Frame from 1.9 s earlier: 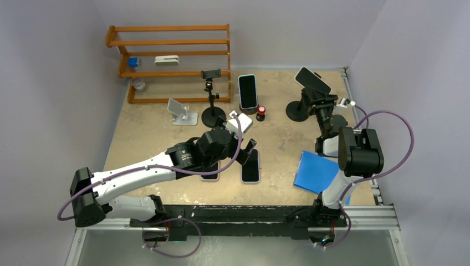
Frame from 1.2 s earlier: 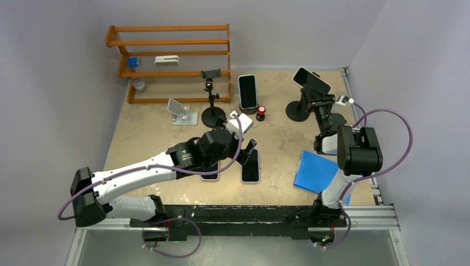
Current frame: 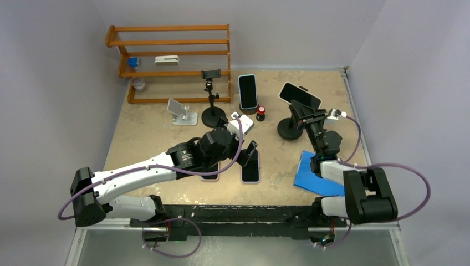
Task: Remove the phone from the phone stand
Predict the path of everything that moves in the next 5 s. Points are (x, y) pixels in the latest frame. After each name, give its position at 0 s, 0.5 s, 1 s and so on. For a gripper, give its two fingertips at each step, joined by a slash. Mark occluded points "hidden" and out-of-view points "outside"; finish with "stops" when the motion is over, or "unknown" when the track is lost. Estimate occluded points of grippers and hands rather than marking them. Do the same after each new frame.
black phone in white case: (300, 96) (296, 107) (288, 111) (287, 115) (288, 118) (289, 120) (290, 120) (290, 121) (290, 121) hidden hidden
black clamp phone stand with round base: (295, 115) (289, 126) (280, 129) (282, 131) stops
robot's left gripper: (234, 133)/(253, 150) (234, 134)/(253, 150) (233, 133)/(253, 149) (233, 132)/(252, 148) (232, 132)/(252, 148) (232, 132)/(252, 148) (232, 132)/(252, 148) (239, 133)/(259, 149) (253, 131)/(271, 143) (268, 138)/(282, 145) (280, 133)/(291, 137)
robot's right gripper: (292, 100)/(291, 102) (288, 111)/(286, 114) (280, 115)/(278, 118) (280, 119)/(278, 122) (281, 122)/(279, 125) (283, 124)/(281, 129) (282, 129)/(283, 135) (287, 132)/(297, 138) (299, 130)/(309, 133) (308, 109)/(320, 110) (308, 105)/(319, 105)

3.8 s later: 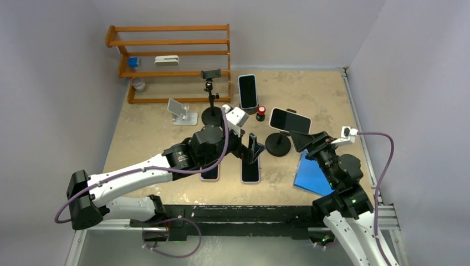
robot's left gripper: (246, 132)/(265, 146) (260, 131)/(275, 139) (275, 137)/(287, 143) (285, 131)/(294, 134) (288, 131)/(291, 132) (285, 129)/(287, 130) (280, 127)/(281, 127) (275, 127)/(277, 127) (266, 120)/(270, 123) (239, 112)/(249, 122) (234, 114)/(246, 126)
robot's right gripper: (291, 131)/(301, 136) (307, 123)/(317, 125) (306, 105)/(317, 105) (311, 105)/(321, 105) (312, 105)/(322, 104) (312, 105)/(323, 104) (300, 98)/(318, 102) (299, 100)/(318, 106) (297, 99)/(319, 104) (265, 98)/(290, 94) (258, 105)/(283, 95)

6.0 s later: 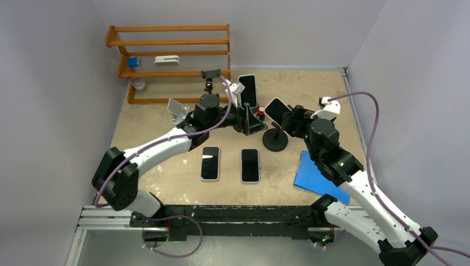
robot's left gripper: (258, 121)/(267, 126) (266, 112)/(275, 116) (267, 110)/(274, 113) (269, 109)/(273, 110) (270, 106)/(275, 108) (270, 104)/(275, 106) (270, 105)/(275, 107) (265, 103)/(272, 105) (241, 93)/(254, 99) (225, 103)/(242, 108) (226, 106)/(244, 111)
robot's right gripper: (285, 113)/(308, 119) (289, 111)/(308, 117) (287, 115)/(298, 117) (287, 117)/(293, 118) (284, 119)/(290, 121) (282, 124)/(290, 126) (281, 125)/(287, 126) (282, 120)/(299, 126) (285, 90)/(307, 100) (277, 87)/(301, 93) (270, 94)/(295, 98)

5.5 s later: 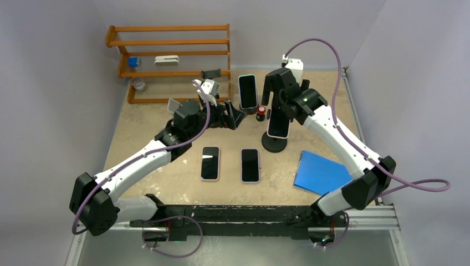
robot's left gripper: (228, 107)/(246, 113) (229, 108)/(247, 114) (230, 108)/(248, 115) (231, 109)/(248, 116) (242, 117)/(255, 129) (256, 123)/(261, 132) (265, 117)/(268, 124) (269, 115)/(271, 120) (270, 117)/(271, 119) stops

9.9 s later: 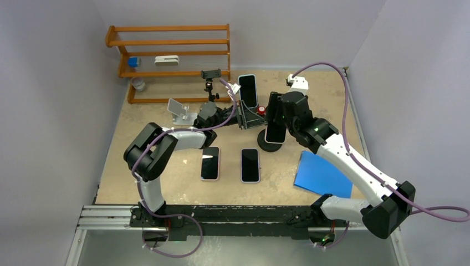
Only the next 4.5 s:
robot's right gripper: (269, 108)/(288, 110) (270, 109)/(289, 111) (269, 110)/(288, 112) (269, 111)/(288, 112) (269, 113)/(288, 112) (279, 113)/(279, 113) (281, 112)/(281, 112) (285, 114)/(285, 115) (279, 118)/(289, 119) (283, 120)/(290, 122)

